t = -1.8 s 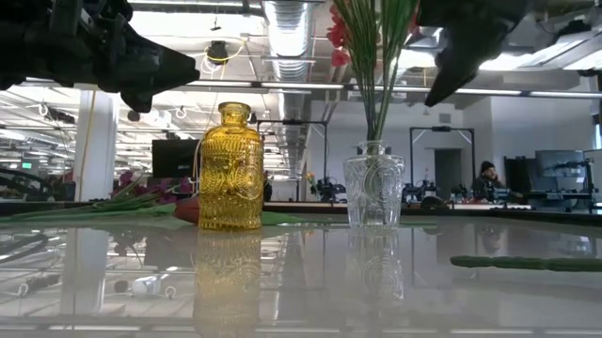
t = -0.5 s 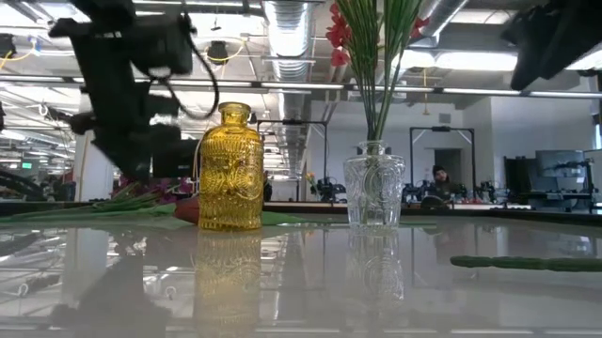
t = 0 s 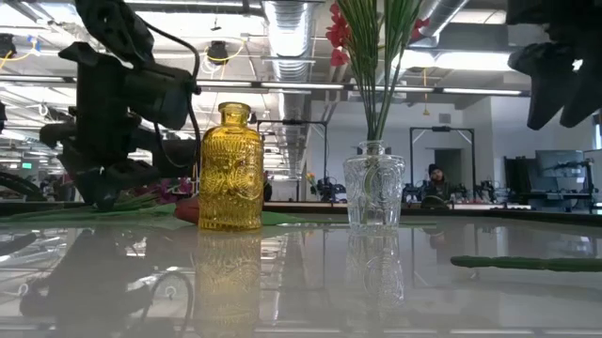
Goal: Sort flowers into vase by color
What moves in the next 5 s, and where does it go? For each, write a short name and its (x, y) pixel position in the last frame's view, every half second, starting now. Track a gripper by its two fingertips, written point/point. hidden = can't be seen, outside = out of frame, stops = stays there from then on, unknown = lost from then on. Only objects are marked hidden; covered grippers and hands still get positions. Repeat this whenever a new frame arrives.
purple flower bunch: (132, 198) (132, 198) (136, 193) (183, 123) (221, 18) (232, 24) (238, 26) (242, 30) (237, 40) (233, 51) (229, 58)
robot's left gripper: (87, 202)/(101, 212) (76, 212)/(90, 222) (96, 209)/(97, 209) (187, 137)/(187, 137) outside outside outside (255, 26)/(255, 26) (256, 67)/(255, 61) (225, 82)/(223, 70) (160, 48)/(151, 22)
robot's right gripper: (565, 125)/(532, 129) (567, 126)/(533, 129) (572, 120)/(536, 126) (569, 116)/(533, 123) (559, 112)/(525, 121) (552, 110)/(520, 119) (554, 108)/(521, 118) (554, 108)/(521, 118) (559, 103)/(524, 117) (581, 100)/(542, 118) (577, 95)/(539, 115)

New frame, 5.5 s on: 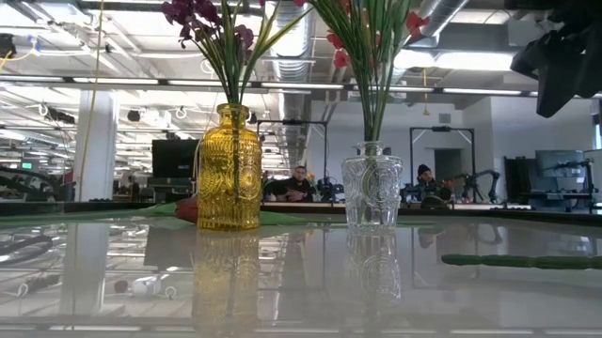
red flower bunch: (527, 262) (527, 262) (527, 262) (527, 263) (528, 264) (533, 242) (514, 230) (470, 242) (456, 248) (456, 250) hidden
robot's left gripper: outside outside outside outside outside outside (422, 229)/(422, 230) (317, 218)/(319, 228) (365, 208)/(373, 214) (350, 259)/(351, 266) (367, 1)/(367, 1)
robot's right gripper: (584, 94)/(544, 115) (586, 94)/(546, 115) outside/(559, 111) (595, 81)/(550, 106) (588, 85)/(544, 109) (586, 76)/(542, 103) (597, 61)/(547, 84) outside/(553, 81) outside/(564, 95) outside/(566, 98) outside/(567, 98)

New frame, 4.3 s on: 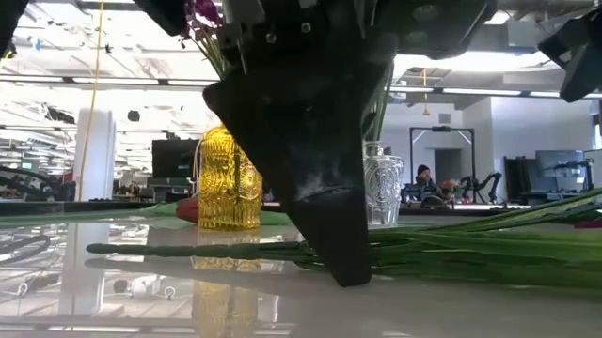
red flower bunch: (456, 250) hidden hidden hidden (212, 24) (228, 39) (237, 46) (240, 53) stops
robot's left gripper: (361, 254)/(366, 265) (368, 180)/(368, 180) outside outside outside outside (252, 9)/(252, 9) (251, 66)/(251, 65) (246, 71)/(246, 65) (202, 94)/(197, 78) (142, 180)/(149, 176)

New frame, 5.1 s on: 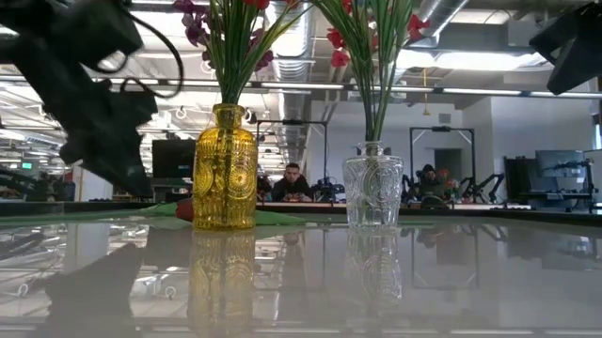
tulip with broad green leaves: (118, 215) (118, 215) (118, 215) (124, 208) (137, 170) (138, 98) (139, 26) (148, 13) (134, 20) (142, 40) (162, 51)
robot's left gripper: (140, 189)/(148, 187) (138, 205)/(148, 206) (129, 206)/(139, 210) (137, 223)/(137, 223) (152, 173)/(152, 173) (191, 51)/(191, 51) outside outside outside (167, 19)/(167, 19) (144, 70)/(144, 70)
robot's right gripper: outside/(554, 90) (599, 75)/(547, 98) (586, 84)/(537, 102) (537, 74)/(501, 88) (513, 99)/(484, 107) (523, 54)/(489, 73) (562, 35)/(514, 61) (562, 30)/(514, 59) (563, 27)/(514, 58) (560, 28)/(512, 58) (591, 89)/(531, 110)

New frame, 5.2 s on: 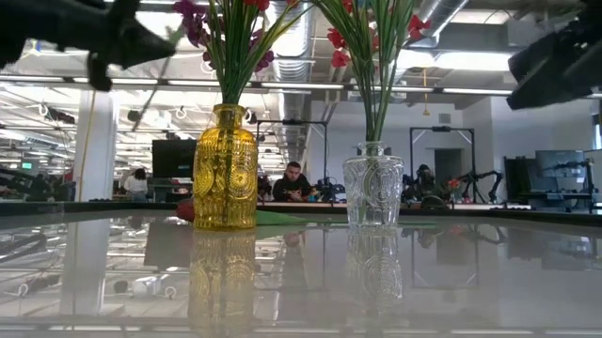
tulip with broad green leaves: (169, 52) (159, 119) (151, 163) (144, 190) (140, 210) (151, 198) (162, 186) (212, 76) (210, 41) (185, 39) (150, 40)
robot's left gripper: (170, 51)/(170, 51) (155, 119)/(155, 119) (141, 181)/(141, 181) (130, 214)/(138, 215) (123, 213)/(136, 213) (122, 223)/(133, 222) (161, 194)/(161, 194) (233, 72)/(233, 72) (214, 37)/(214, 37) (197, 19)/(197, 19) (163, 3)/(163, 3)
robot's right gripper: (572, 87)/(515, 108) (567, 49)/(509, 81) (583, 43)/(518, 78) outside/(567, 64) outside/(570, 63) outside/(568, 67) outside/(577, 67) outside outside outside outside/(597, 59)

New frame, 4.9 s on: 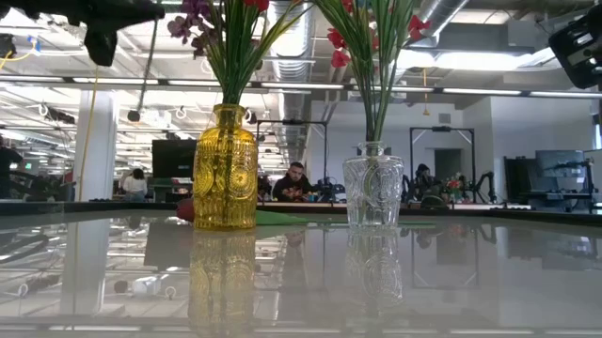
red flower bunch: (239, 56) (239, 56) (239, 56) (239, 56) (239, 56) (237, 56) (230, 57) stops
tulip with broad green leaves: (152, 42) (156, 33) (205, 33) (208, 34) (213, 39) (215, 48) (212, 53) (211, 58) (205, 58) (199, 58) (194, 58)
yellow glass vase: (226, 172) (226, 172) (226, 172) (226, 172) (226, 172) (223, 172) (210, 171) stops
robot's left gripper: (167, 17)/(167, 17) outside outside outside outside (218, 22)/(218, 22) (219, 62)/(219, 62) (216, 76)/(216, 76) (215, 71)/(214, 62) (188, 82)/(182, 61) (136, 113)/(132, 98)
robot's right gripper: outside outside/(561, 69) outside/(558, 67) outside/(559, 67) outside/(559, 67) outside/(559, 68) (559, 94)/(508, 111) (449, 177)/(434, 174) (443, 207)/(431, 204) (430, 210)/(418, 205) (423, 235)/(413, 230)

